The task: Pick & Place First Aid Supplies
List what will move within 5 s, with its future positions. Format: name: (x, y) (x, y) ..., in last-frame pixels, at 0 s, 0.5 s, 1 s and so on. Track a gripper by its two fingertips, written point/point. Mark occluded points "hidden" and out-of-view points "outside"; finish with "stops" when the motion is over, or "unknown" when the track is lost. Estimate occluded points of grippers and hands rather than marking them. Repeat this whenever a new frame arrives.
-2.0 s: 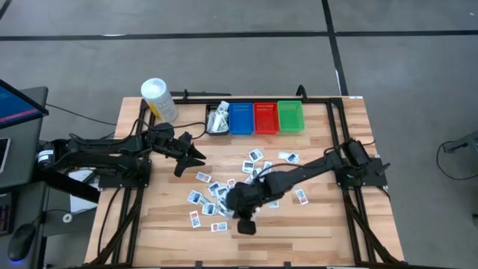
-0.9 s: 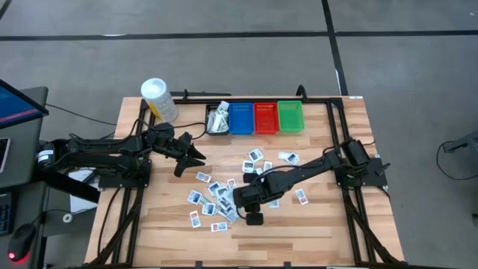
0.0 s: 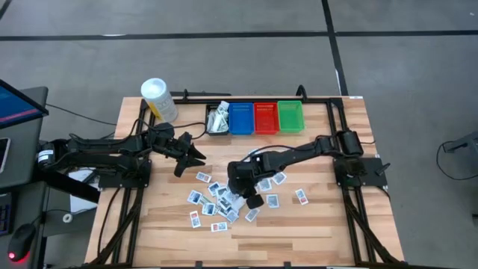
robot's right gripper: (239, 197)/(236, 192) (242, 199)/(239, 194) (244, 204)/(242, 199) (244, 206)/(244, 205) (245, 211)/(245, 208) (246, 215)/(244, 204) (243, 212)/(241, 201) (243, 206)/(240, 196) (244, 209)/(242, 200) (244, 207)/(243, 203) (248, 207)/(248, 203)

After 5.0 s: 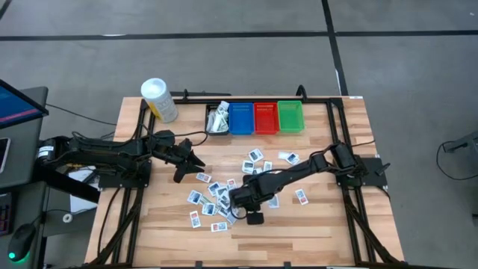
white wrapped bandage: hidden (226, 200) (220, 184) (220, 170) (218, 164) (217, 162) stops
robot's left gripper: (205, 166)/(204, 171) (205, 166)/(205, 170) (207, 163)/(208, 163) (208, 159)/(209, 159) (208, 157)/(209, 158) (208, 157)/(209, 157) (209, 159)/(209, 159) (209, 156)/(210, 157) (209, 158)/(209, 158) stops
robot's right gripper: (248, 207)/(248, 203) (234, 194)/(234, 190) (223, 179)/(223, 175) (222, 169)/(223, 166) (218, 164)/(219, 161) (216, 162)/(216, 159) (215, 158)/(216, 155) (213, 160)/(214, 156) (214, 161)/(214, 158) (216, 163)/(218, 152) (227, 158)/(231, 146)

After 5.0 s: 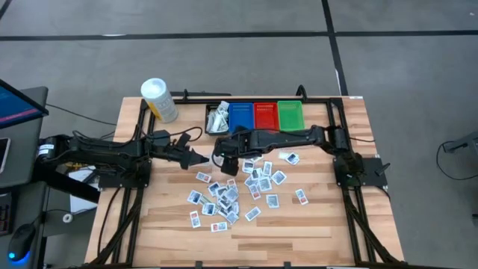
white wrapped bandage: (215, 159) (216, 156) (218, 147) (219, 135) (220, 123) (220, 118) stops
robot's left gripper: (209, 160)/(209, 160) (209, 157)/(209, 157) (210, 148)/(210, 149) (212, 122)/(212, 122) (215, 107)/(215, 107) (218, 115)/(219, 115) (218, 113)/(218, 114) (218, 122)/(220, 126) (221, 123)/(225, 130) (222, 122)/(224, 128) (216, 143)/(217, 150)
robot's right gripper: (227, 158)/(231, 146) (225, 168)/(228, 155) (236, 143)/(239, 130) (261, 146)/(266, 135) (269, 153)/(273, 142) (267, 155)/(272, 143) (265, 152)/(269, 141) (263, 151)/(268, 140) (259, 149)/(264, 137) (256, 150)/(260, 138) (254, 159)/(257, 147)

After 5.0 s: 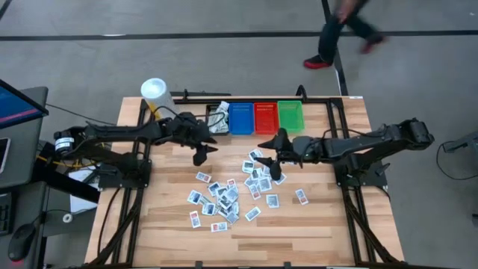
square blue and white packet: (293, 158) hidden hidden hidden hidden hidden hidden hidden (282, 176) stops
robot's left gripper: (216, 143)/(217, 150) (214, 157)/(213, 163) (213, 165)/(213, 170) (215, 163)/(215, 168) (216, 161)/(216, 166) (216, 160)/(216, 166) (216, 160)/(216, 166) (215, 161)/(215, 166) (218, 159)/(217, 165) (227, 150)/(225, 157) (228, 142)/(226, 148)
robot's right gripper: (254, 159)/(257, 147) (270, 159)/(276, 149) (278, 163)/(282, 152) (281, 167)/(284, 156) (281, 164)/(284, 154) (277, 160)/(281, 152) (277, 159)/(277, 157) (272, 157)/(272, 157) (256, 148)/(256, 148) (248, 139)/(248, 138) (248, 132)/(248, 132)

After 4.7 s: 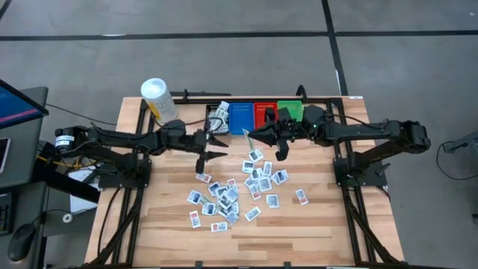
white wrapped bandage: (248, 140) (237, 143) (227, 145) (221, 147) (221, 149) (220, 149) (220, 149) (223, 142) stops
robot's left gripper: (228, 146)/(227, 153) (227, 146)/(224, 152) (228, 145)/(225, 149) (226, 155)/(222, 160) (226, 155)/(221, 160) (224, 156)/(224, 156) (225, 155)/(224, 155) (228, 147)/(228, 147) stops
robot's right gripper: (248, 135)/(248, 135) (246, 132)/(246, 132) (229, 140)/(229, 140) (221, 141)/(221, 141) (221, 144)/(221, 144) (221, 144)/(221, 143) (223, 150)/(219, 142) (219, 151)/(217, 142) (220, 139)/(219, 134) (229, 131)/(229, 128) (230, 149)/(228, 141)

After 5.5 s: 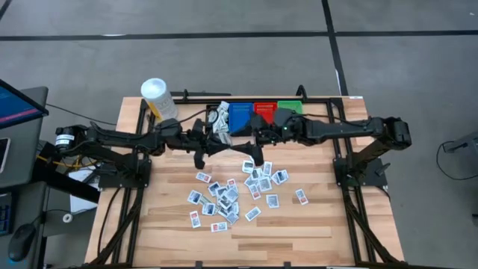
white wrapped bandage: (226, 140) (219, 123) stops
robot's left gripper: (230, 146)/(230, 146) (223, 133)/(223, 133) (216, 128)/(217, 128) (218, 122)/(218, 122) (214, 117)/(217, 119) (223, 122)/(225, 125) (223, 141)/(221, 147) (203, 156)/(200, 161) (194, 181)/(190, 186) (198, 178)/(196, 184) (200, 180)/(199, 185)
robot's right gripper: (230, 148)/(230, 136) (237, 152)/(239, 141) (237, 150)/(239, 139) (237, 152)/(239, 142) (237, 158)/(239, 147) (239, 161)/(241, 150) (246, 161)/(248, 149) (237, 160)/(240, 148) (234, 168)/(239, 157) (215, 184)/(217, 171) (220, 191)/(221, 179)

